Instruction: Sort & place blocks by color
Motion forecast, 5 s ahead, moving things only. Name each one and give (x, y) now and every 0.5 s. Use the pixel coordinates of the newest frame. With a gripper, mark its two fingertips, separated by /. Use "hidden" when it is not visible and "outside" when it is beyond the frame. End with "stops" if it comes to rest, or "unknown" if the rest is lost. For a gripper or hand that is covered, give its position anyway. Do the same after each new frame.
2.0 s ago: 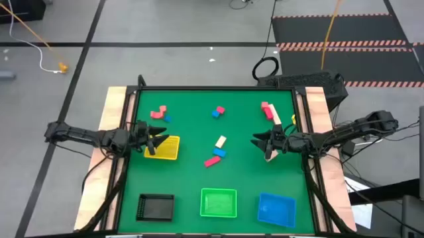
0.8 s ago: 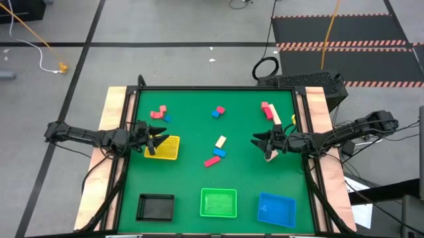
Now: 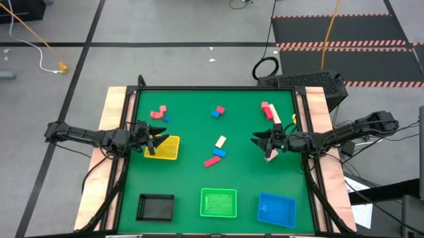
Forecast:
robot's right gripper: (250, 139)/(252, 134) (250, 139)/(252, 134) (255, 131)/(254, 127) (258, 116)/(259, 110) (259, 91)/(267, 86) (265, 101)/(272, 99) (265, 114)/(272, 113) (262, 114)/(271, 111) (261, 114)/(270, 111) (266, 116)/(275, 114) (265, 115)/(269, 114)

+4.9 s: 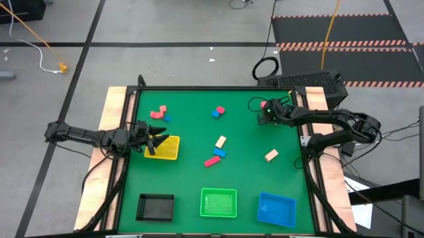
red arch block: hidden (264, 114) (257, 114) (256, 138) (260, 162) (273, 187) (282, 206) (273, 202) stops
robot's left gripper: (167, 130)/(169, 136) (167, 130)/(169, 136) (167, 130)/(169, 136) (167, 129)/(169, 137) (164, 120)/(167, 127) (163, 117)/(165, 124) (160, 113)/(163, 119) (163, 118)/(165, 124) (165, 113)/(170, 120) (159, 104)/(165, 112) (153, 109)/(158, 117)
robot's right gripper: (266, 116)/(271, 115) (262, 116)/(266, 116) (256, 116)/(259, 116) (254, 136)/(255, 137) (264, 172)/(266, 173) (286, 204)/(290, 205) (282, 207)/(287, 207) (277, 206)/(285, 205) (266, 201)/(273, 202) (246, 164)/(249, 165) (242, 141)/(244, 140)

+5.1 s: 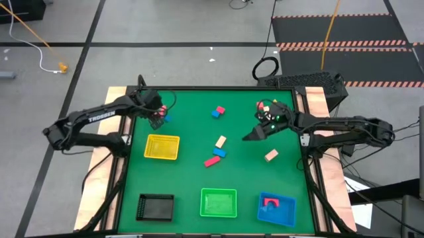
orange arch block: (157, 115) (157, 115) (157, 115) (157, 116) hidden (161, 115) (165, 118) (163, 134) hidden hidden (168, 150)
orange cube: (163, 108) (163, 108) (163, 108) hidden (164, 100) (164, 100) hidden (164, 100) stops
robot's left gripper: (152, 110)/(157, 117) (155, 111)/(159, 119) (159, 110)/(162, 118) (158, 113)/(161, 121) (160, 121)/(161, 122) (164, 117)/(165, 118) (174, 118)/(175, 119) (166, 141)/(167, 143) (163, 146)/(164, 148) (167, 145)/(170, 149) (178, 149)/(181, 153)
robot's right gripper: (242, 139)/(244, 139) (242, 135)/(244, 133) (243, 134)/(244, 132) (243, 134)/(244, 132) (243, 134)/(244, 131) (243, 134)/(244, 131) (238, 121)/(240, 119) (238, 122)/(239, 120) (237, 124)/(239, 121) (237, 124)/(239, 121) (237, 118)/(238, 115)

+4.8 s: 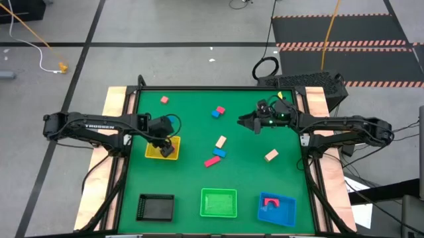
robot's left gripper: (170, 147)/(173, 152) (190, 144)/(192, 147) (197, 137)/(197, 141) (199, 134)/(198, 136) (200, 130)/(199, 133) (199, 134)/(198, 137) stops
robot's right gripper: (237, 121)/(238, 118) (232, 119)/(232, 112) (224, 132)/(225, 124) (225, 147)/(223, 137) (223, 148)/(220, 138) (221, 150)/(217, 141) (221, 149)/(219, 140) (226, 150)/(222, 141) (223, 148)/(221, 139) (226, 149)/(222, 140) (228, 152)/(223, 144)

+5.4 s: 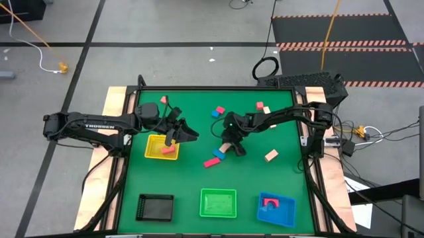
short wooden block: (226, 147) (222, 135) (219, 118) (212, 118) (205, 120) (202, 121) (202, 120) (200, 144) (187, 171) (167, 189) (151, 204)
robot's left gripper: (199, 136)/(197, 139) (199, 136)/(196, 140) (198, 120)/(199, 122) (198, 117)/(199, 118) (201, 120)/(203, 120) (202, 121)/(203, 121) (202, 120)/(203, 120) (203, 140)/(203, 140) (182, 197)/(183, 197) (151, 211)/(154, 211) (146, 205)/(149, 206)
robot's right gripper: (227, 152)/(224, 144) (229, 146)/(228, 142) (217, 121)/(219, 117) (211, 122)/(212, 116) (203, 124)/(204, 118) (200, 124)/(202, 119) (205, 128)/(208, 120) (245, 137)/(249, 130) (258, 153)/(262, 147) (244, 162)/(247, 157) (242, 159)/(245, 153)

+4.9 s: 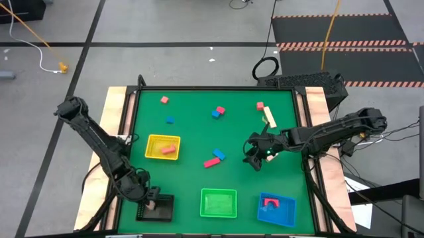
robot's left gripper: (145, 205)/(149, 205) (148, 210)/(152, 211) (174, 201)/(176, 200) (196, 161)/(196, 162) (196, 148)/(195, 150) (197, 145)/(195, 146) stops
robot's right gripper: (243, 161)/(245, 155) (242, 159)/(245, 153) (234, 155)/(237, 148) (229, 150)/(234, 142) (224, 158)/(227, 148) (223, 163)/(225, 151) (221, 159)/(224, 148) (220, 154)/(224, 144) (217, 156)/(218, 145) (216, 151)/(215, 141) (216, 159)/(213, 149)

